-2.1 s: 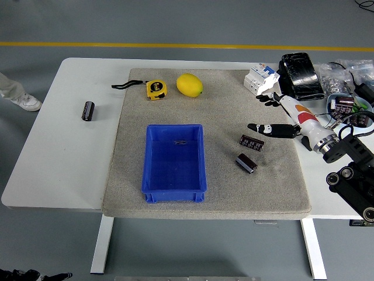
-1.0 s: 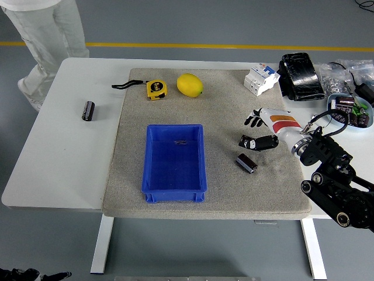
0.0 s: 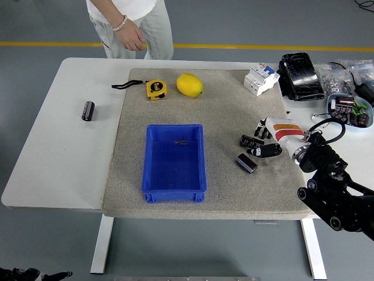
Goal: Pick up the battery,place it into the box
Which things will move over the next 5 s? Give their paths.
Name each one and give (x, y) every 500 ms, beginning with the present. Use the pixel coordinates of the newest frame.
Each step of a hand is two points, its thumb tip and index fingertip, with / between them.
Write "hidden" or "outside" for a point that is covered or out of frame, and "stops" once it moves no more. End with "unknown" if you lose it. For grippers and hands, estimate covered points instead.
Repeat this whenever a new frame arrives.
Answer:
right robot hand: (247, 151)/(255, 135) (245, 152)/(253, 136) (246, 151)/(254, 137) (246, 150)/(255, 136) (248, 151)/(255, 139) (252, 150)/(258, 137) (253, 148)/(258, 133) (249, 147)/(253, 134) (243, 146)/(247, 134) (239, 146)/(243, 135) (239, 147)/(242, 136)
human hand on the left: (144, 40)/(143, 49) (113, 26)/(110, 30) outside outside outside outside outside outside outside outside outside

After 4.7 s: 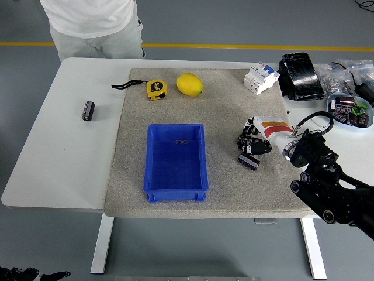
dark cylindrical battery: (250, 142) (250, 142) (251, 142) (253, 142) (257, 140) (260, 137) (260, 140) (261, 141) (267, 146) (262, 152) (266, 150)
right robot hand: (238, 147)/(242, 136) (240, 147)/(242, 136) (241, 147)/(242, 137) (242, 147)/(243, 137) (246, 145)/(246, 134) (249, 141)/(249, 130) (250, 143)/(250, 131) (250, 144)/(252, 133) (244, 136)/(256, 136) (245, 133)/(258, 134) (254, 126)/(262, 119)
human hand on the left: outside outside (26, 51)/(28, 57) (27, 44)/(30, 47) (31, 47)/(34, 50) outside (37, 43)/(35, 46) (38, 49)/(39, 52) (39, 49)/(39, 52) (40, 49)/(40, 53) (44, 52)/(43, 55)

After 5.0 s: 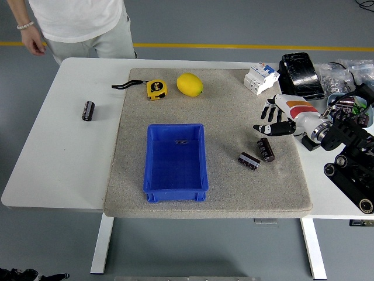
dark cylindrical battery: (266, 150) (266, 150) (266, 150) (266, 150) (266, 150) (266, 150) (263, 142) (235, 130) (197, 140) (174, 161) (165, 170)
dark cylindrical battery: (249, 161) (249, 161) (245, 158) (239, 151) stops
right robot hand: (254, 126)/(262, 119) (263, 162)/(251, 135) (271, 165)/(256, 135) (272, 164)/(259, 135) (269, 163)/(257, 136) (269, 162)/(258, 138) (267, 154)/(256, 131) (239, 143)/(227, 118) (204, 152)/(187, 128) (191, 166)/(163, 132) (200, 158)/(170, 114)
human hand on the left: (44, 52)/(43, 55) (54, 45)/(53, 48) (76, 28)/(73, 31) (91, 27)/(88, 30) (86, 19)/(85, 22) outside outside outside outside outside outside
human hand on the right: outside (192, 37)/(191, 46) (214, 129)/(228, 141) (212, 106)/(222, 119) (138, 56)/(145, 63) (84, 27)/(88, 32) outside outside outside outside outside

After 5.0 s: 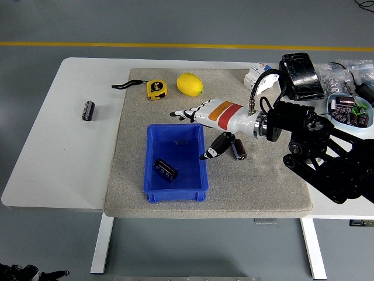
dark cylindrical battery: (165, 170) (168, 167) (170, 165) (166, 169) (169, 166) (169, 166) (166, 169) (168, 169) (168, 168) (169, 168) (172, 167)
dark cylindrical battery: (238, 149) (238, 149) (238, 149) (239, 150) (241, 144) (212, 135) (189, 140) (187, 157) (186, 152) stops
right robot hand: (200, 158)/(170, 114) (234, 161)/(217, 129) (240, 164)/(227, 136) (239, 163)/(231, 140) (238, 156)/(233, 135) (211, 148)/(204, 125) (191, 151)/(175, 123) (204, 149)/(182, 107) (252, 119)/(251, 78) (320, 95)/(326, 69) (346, 93)/(351, 76)
left robot hand: (69, 273)/(77, 280) (70, 273)/(77, 280) (71, 274)/(78, 280) (72, 274)/(79, 280) (72, 272)/(79, 280) (72, 272)/(79, 280) (71, 271)/(78, 280) (71, 273)/(78, 280) (72, 275)/(79, 280) (77, 275)/(83, 280) (81, 275)/(87, 280)

